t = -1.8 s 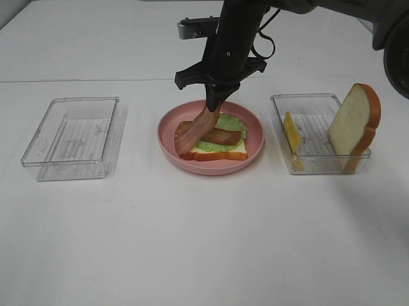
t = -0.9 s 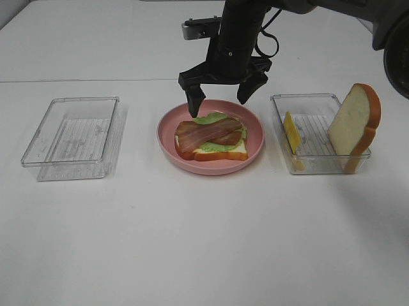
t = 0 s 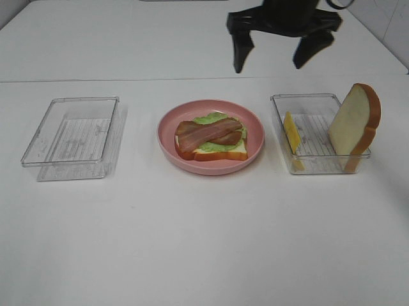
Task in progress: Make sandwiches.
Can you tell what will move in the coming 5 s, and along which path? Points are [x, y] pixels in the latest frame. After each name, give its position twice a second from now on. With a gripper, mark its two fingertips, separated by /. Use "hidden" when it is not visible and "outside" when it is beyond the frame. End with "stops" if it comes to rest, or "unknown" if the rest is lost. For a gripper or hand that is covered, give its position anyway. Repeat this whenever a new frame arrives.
yellow cheese slice: [293, 140] [293, 140] [293, 140] [293, 140] [293, 140] [293, 140] [294, 141] [292, 137] [263, 115] [210, 123] [184, 129]
black robot gripper: [238, 73]/[297, 68] [266, 105]/[327, 102] [267, 116]/[318, 113] [268, 127]/[309, 125] [270, 138]/[300, 136] [278, 138]/[294, 136] [284, 138]/[290, 135] [281, 130]/[286, 128] [261, 104]/[266, 103] [209, 112]/[214, 111] [187, 118]/[192, 119]

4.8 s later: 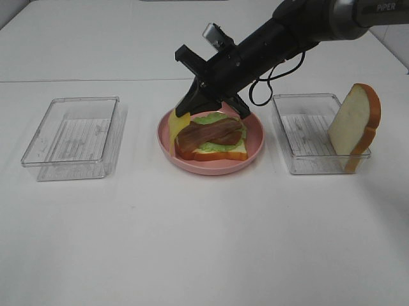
yellow cheese slice: [178, 128] [194, 130] [205, 131] stops
black robot gripper: [178, 116]/[183, 117] [200, 122]/[205, 123] [209, 120]/[223, 122] [197, 106]/[235, 112] [211, 70]/[262, 72] [264, 25]/[321, 23] [325, 41]/[385, 42] [344, 99]/[405, 99] [343, 118]/[390, 118] [354, 119]/[371, 115] [354, 119]/[371, 115]

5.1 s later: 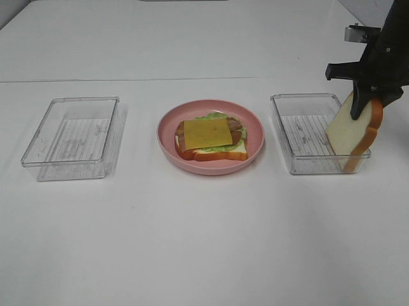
white bread slice: [354, 127] [364, 76] [338, 40] [290, 51] [238, 87] [206, 111] [202, 117] [201, 122] [204, 129] [209, 131] [210, 131]
black robot gripper: [354, 119]/[371, 115] [364, 67]/[380, 66] [342, 28]/[356, 31] [296, 39]/[310, 45] [243, 79]/[257, 84] [211, 102]/[224, 106] [206, 108]/[220, 113] [206, 114]/[219, 119] [208, 122]/[233, 131] [221, 111]/[257, 119] [242, 89]/[283, 93]

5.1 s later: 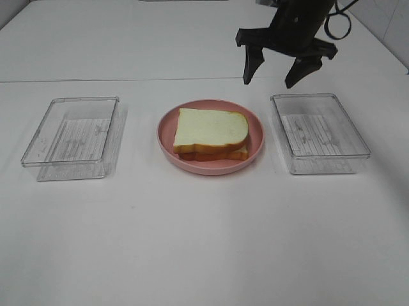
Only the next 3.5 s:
black robot gripper: [246, 84]/[288, 88] [293, 58]/[338, 58] [332, 82]/[382, 81] outside outside outside outside outside

